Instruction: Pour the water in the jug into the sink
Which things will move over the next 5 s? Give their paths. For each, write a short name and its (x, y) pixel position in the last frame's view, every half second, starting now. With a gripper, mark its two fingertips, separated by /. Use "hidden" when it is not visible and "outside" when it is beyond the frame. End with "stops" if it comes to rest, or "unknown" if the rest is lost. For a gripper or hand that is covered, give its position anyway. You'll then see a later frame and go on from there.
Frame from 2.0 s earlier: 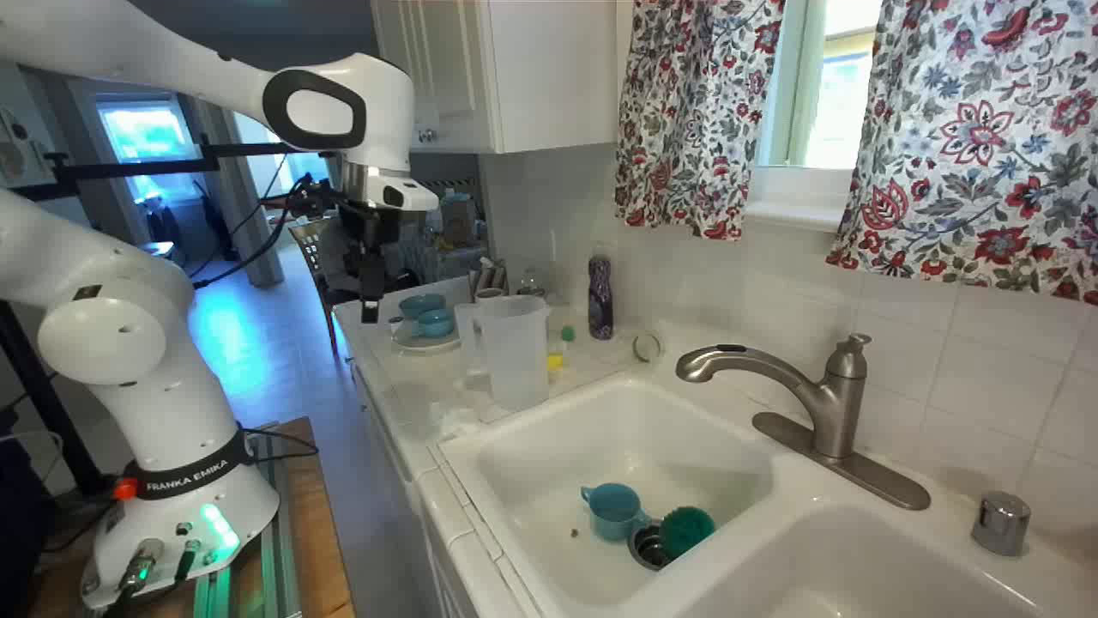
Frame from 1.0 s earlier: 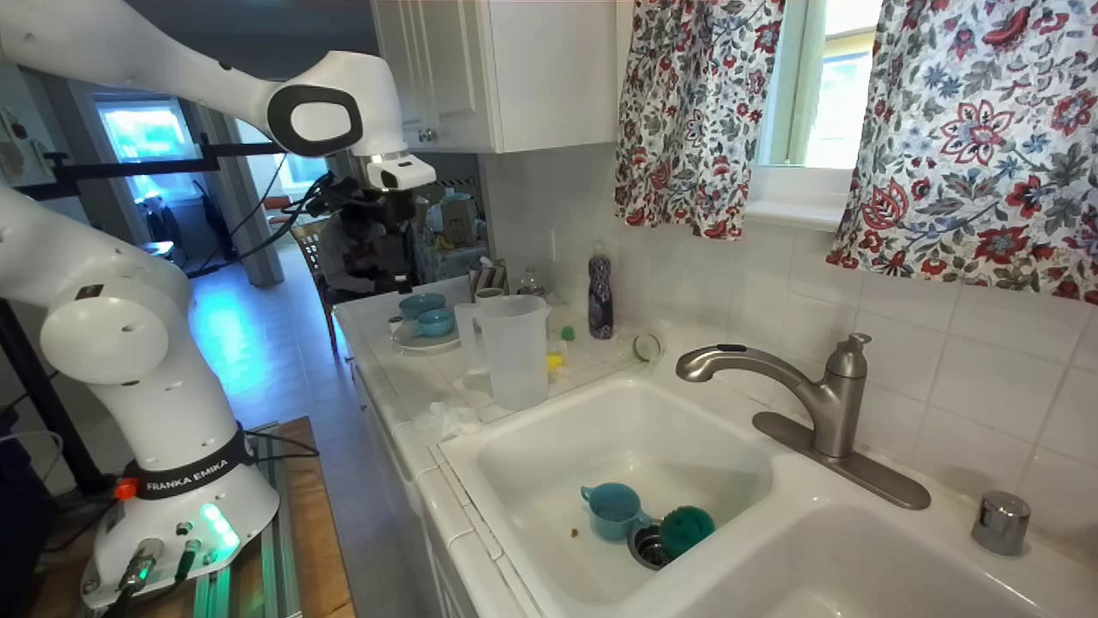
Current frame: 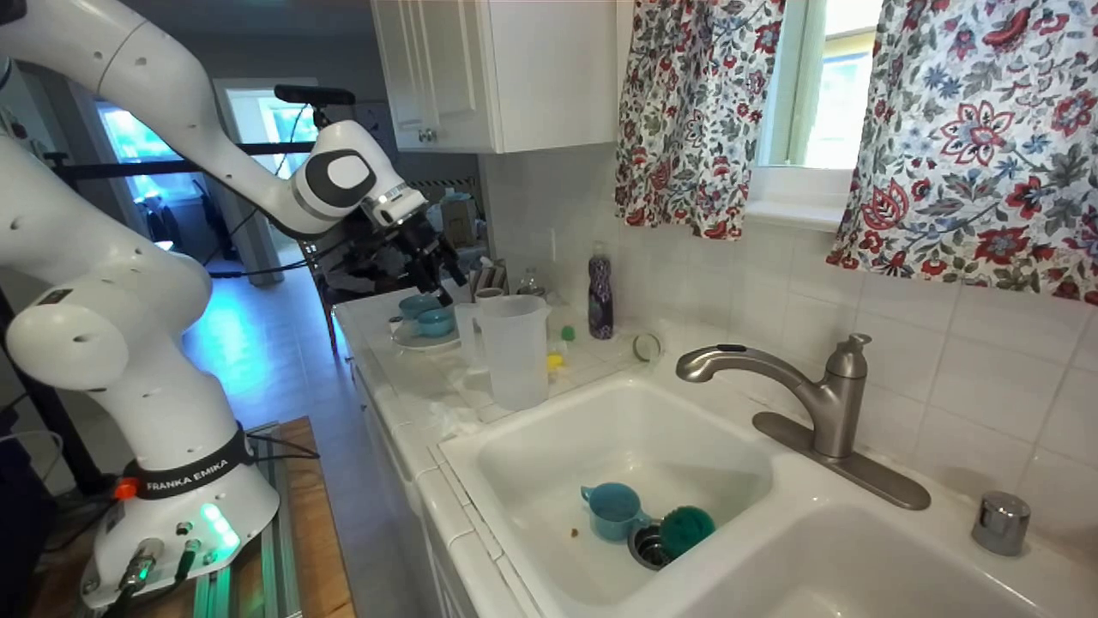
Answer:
translucent plastic jug: (511, 350) (511, 350) (511, 350) (511, 350) (511, 350) (511, 350) (511, 350) (511, 350) (511, 350) (512, 343) (517, 325)
gripper: (450, 302)/(464, 284) (450, 315)/(465, 295) (452, 315)/(466, 295) (449, 311)/(462, 292) (450, 315)/(465, 296) (458, 318)/(471, 300) (466, 320)/(477, 301) (473, 323)/(479, 312) (473, 322)/(477, 315) (475, 314)/(481, 307) (481, 290)/(488, 282)

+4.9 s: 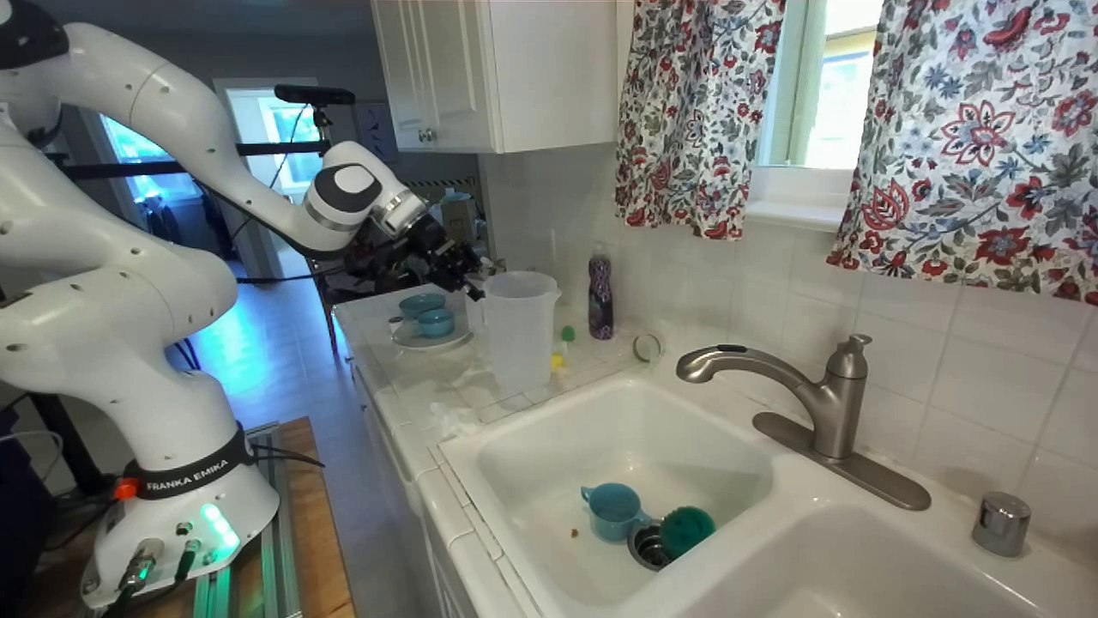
translucent plastic jug: (516, 328) (520, 317) (510, 319) (500, 320) (489, 328) (493, 326) (496, 320) (497, 321) (496, 321) (499, 317) (511, 310)
gripper: (480, 297)/(486, 289) (486, 282)/(494, 273) (479, 289)/(489, 279) (472, 288)/(483, 277) (464, 296)/(478, 287) (470, 292)/(484, 282) (477, 286)/(492, 277) (477, 290)/(492, 280) (479, 285)/(495, 277) (486, 274)/(503, 268) (508, 269)/(525, 264)

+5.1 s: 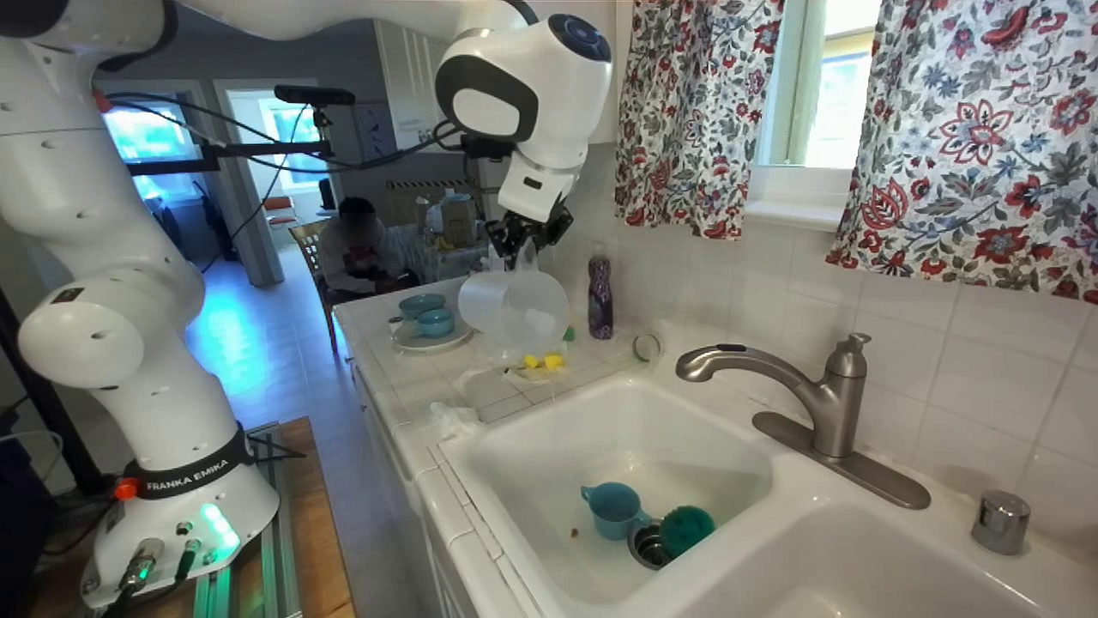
translucent plastic jug: (513, 309) (524, 307) (522, 305) (520, 302) (517, 301) (516, 300) (514, 299) (513, 297) (514, 297) (526, 314) (541, 337)
gripper: (510, 268)/(528, 264) (525, 267)/(543, 264) (526, 264)/(543, 261) (526, 264)/(544, 262) (526, 263)/(543, 261) (525, 265)/(541, 262) (526, 264)/(542, 262) (529, 265)/(544, 263) (527, 265)/(543, 263) (553, 274)/(568, 270) (545, 293)/(558, 287)

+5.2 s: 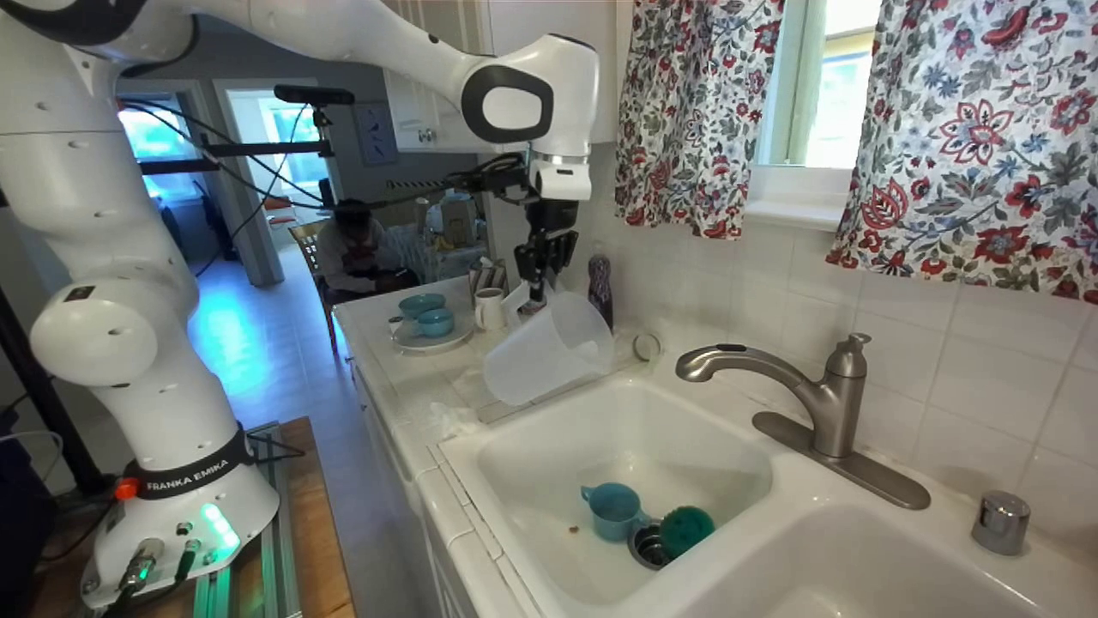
translucent plastic jug: (547, 347) (541, 353) (538, 346) (538, 328) (537, 328) (534, 328) (528, 329) (521, 335) (517, 340) stops
gripper: (538, 300)/(549, 294) (522, 311)/(530, 303) (499, 318)/(503, 309) (503, 297)/(503, 288) (503, 299)/(504, 289) (500, 298)/(500, 291) (490, 300)/(490, 294) (486, 305)/(485, 300) (481, 315)/(480, 310) (481, 322)/(479, 314) (464, 341)/(460, 325)

